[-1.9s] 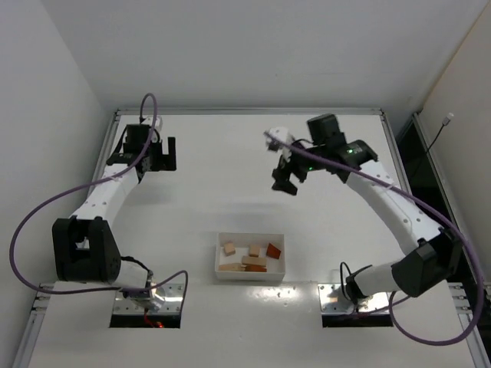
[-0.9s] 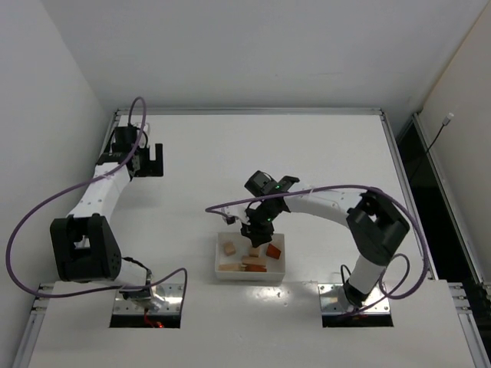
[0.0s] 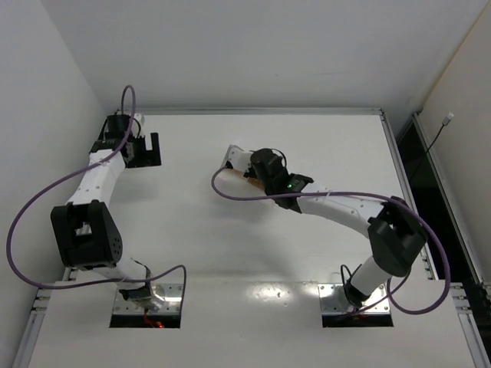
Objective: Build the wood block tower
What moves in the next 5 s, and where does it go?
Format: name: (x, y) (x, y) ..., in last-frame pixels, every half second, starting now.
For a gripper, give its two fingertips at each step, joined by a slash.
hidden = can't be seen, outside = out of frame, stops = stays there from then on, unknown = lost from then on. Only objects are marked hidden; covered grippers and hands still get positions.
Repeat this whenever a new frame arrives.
white plastic bin: (250, 169) (260, 162) (263, 164) (258, 168) (248, 168) (254, 158) (278, 119) (324, 141) (347, 140) (351, 137) (351, 137)
flat light wooden plank: (256, 182) hidden hidden hidden hidden hidden (230, 225) stops
flat light wooden plank: (239, 174) hidden hidden (230, 188) (226, 192) (216, 227) (211, 245) stops
dark red wedge block: hidden (272, 183) hidden hidden hidden hidden (266, 218) stops
robot's left gripper: (133, 165)/(159, 163) (125, 165)/(151, 161) (127, 165)/(153, 160) (131, 163)/(156, 158) (135, 162)/(159, 157) (136, 158)/(160, 153) (137, 158)/(161, 154) (143, 158)/(167, 156) (141, 158)/(165, 155) (141, 160)/(165, 157) (181, 162)/(203, 172)
robot's right gripper: (265, 156)/(265, 156) (262, 150)/(262, 150) (259, 156)/(259, 156) (254, 158)/(254, 158) (244, 163)/(244, 163) (255, 156)/(255, 156) (283, 113)/(283, 113) (338, 140)/(338, 140) (366, 135)/(366, 135) (354, 139)/(374, 137) (324, 158)/(346, 138)

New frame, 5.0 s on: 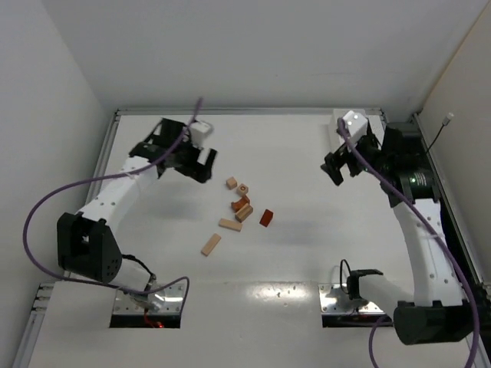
plain wooden cube: (231, 183) hidden hidden (231, 183) hidden hidden (231, 183) (229, 183) (206, 175) hidden hidden
wooden cube with ring mark: (242, 189) (242, 189) (242, 189) hidden (242, 189) (242, 189) (242, 189) hidden (206, 184) stops
flat light wooden plank: (230, 225) hidden hidden hidden hidden hidden (268, 178) (248, 192) (218, 184) (255, 179) (254, 184)
robot's left gripper: (189, 165)/(210, 177) (222, 227)/(226, 243) (224, 221)/(226, 237) (230, 219)/(231, 235) (230, 223)/(231, 227) (246, 167)/(248, 171) (269, 183)/(272, 185) (249, 194)/(253, 194) (222, 184)/(226, 184) (254, 179)/(258, 180) (253, 188)/(257, 188)
robot's right gripper: (322, 164)/(343, 142) (320, 199)/(335, 177) (324, 201)/(341, 180) (326, 200)/(343, 180) (327, 201)/(345, 182) (329, 200)/(347, 181) (340, 189)/(363, 181) (344, 187)/(367, 183) stops

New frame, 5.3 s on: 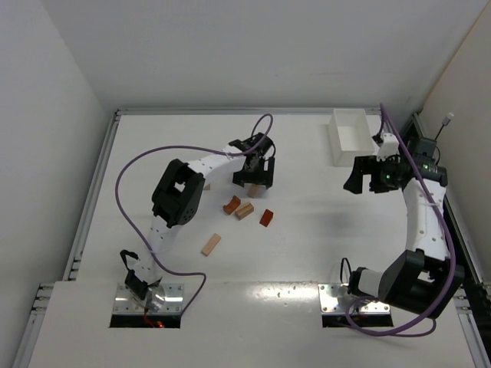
flat light wooden plank: (211, 245) (211, 245) (211, 245) (211, 245) (212, 244) (215, 243) (224, 230) (259, 199) (272, 187) (267, 188) (264, 185)
robot's left gripper: (246, 187)/(267, 189) (232, 131)/(258, 132) (116, 132)/(141, 119) (103, 155)/(128, 142) (103, 157)/(127, 143) (105, 166)/(128, 151) (109, 170)/(132, 155) (141, 167)/(166, 159) (138, 160)/(164, 153) stops
robot's right gripper: (345, 186)/(367, 183) (308, 193)/(323, 170) (250, 225)/(240, 201) (221, 230)/(212, 216) (218, 247)/(209, 237) (212, 247)/(210, 245) (225, 226)/(224, 222) (264, 177)/(267, 175) (269, 190)/(273, 191) (263, 186)/(267, 187) (262, 185)/(265, 185)

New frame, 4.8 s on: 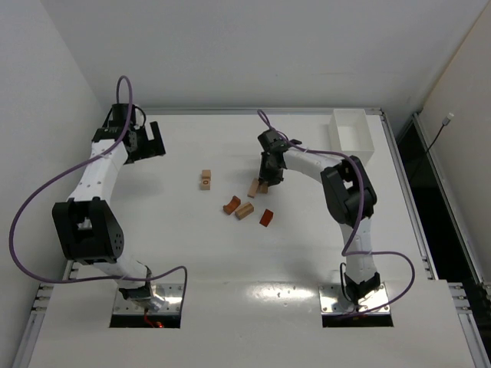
flat light wooden plank: (254, 188) (253, 188) (250, 188) (248, 188) (247, 188) (247, 188) (247, 188) (247, 188) (250, 187) (252, 182) (256, 175)
robot's left gripper: (137, 161)/(163, 154) (140, 164)/(165, 157) (142, 163)/(167, 157) (144, 164)/(169, 158) (148, 165)/(172, 159) (156, 164)/(180, 160) (155, 164)/(179, 160) (155, 163)/(179, 158) (156, 162)/(181, 157) stops
robot's right gripper: (262, 184)/(266, 184) (261, 186)/(265, 186) (257, 188)/(260, 189) (254, 189)/(259, 190) (254, 189)/(261, 189) (243, 179)/(263, 178) (243, 192)/(264, 190) (241, 190)/(262, 189) (248, 190)/(257, 190) (253, 180)/(262, 181) (247, 176)/(268, 176)

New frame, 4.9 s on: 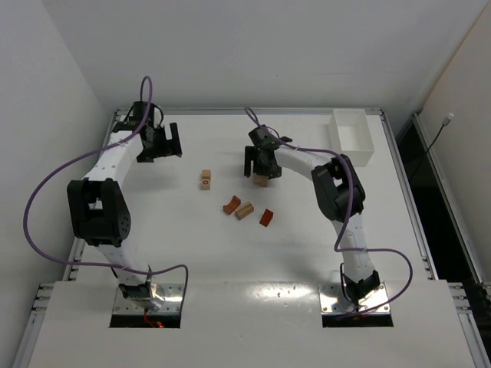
robot's left gripper: (157, 161)/(182, 156) (167, 162)/(190, 164) (196, 176)/(200, 197) (207, 151)/(205, 175) (210, 159)/(206, 181) (210, 163)/(206, 185) (211, 169)/(208, 189) (211, 171)/(209, 191) (210, 176)/(209, 187) (222, 147)/(225, 158) (271, 156)/(271, 169)
robot's right gripper: (250, 176)/(268, 177) (247, 177)/(269, 174) (276, 143)/(297, 132) (303, 154)/(324, 147) (309, 153)/(329, 147) (307, 152)/(327, 147) (307, 151)/(327, 147) (305, 152)/(324, 149) (305, 151)/(324, 148) (304, 151)/(323, 149) (308, 153)/(327, 151)

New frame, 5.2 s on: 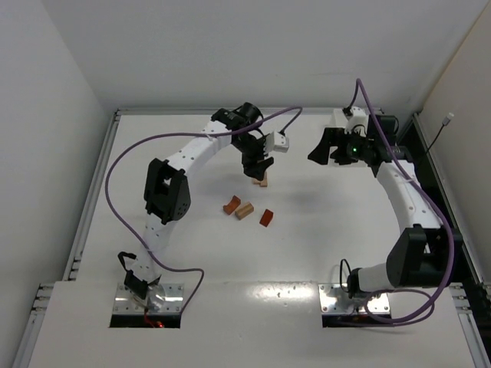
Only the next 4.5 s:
robot's left gripper: (264, 167)/(264, 179) (261, 166)/(259, 178) (260, 171)/(259, 183) (263, 164)/(262, 176) (262, 167)/(261, 178) (261, 169)/(260, 180) (262, 168)/(261, 182) (265, 163)/(263, 184) (250, 119)/(258, 142) (233, 167)/(233, 167)
robot's right gripper: (309, 156)/(328, 155) (311, 156)/(330, 155) (313, 156)/(332, 155) (314, 158)/(333, 158) (315, 158)/(334, 158) (315, 157)/(334, 157) (315, 157)/(334, 157) (314, 160)/(333, 159) (304, 165)/(322, 161) (285, 155)/(304, 147)

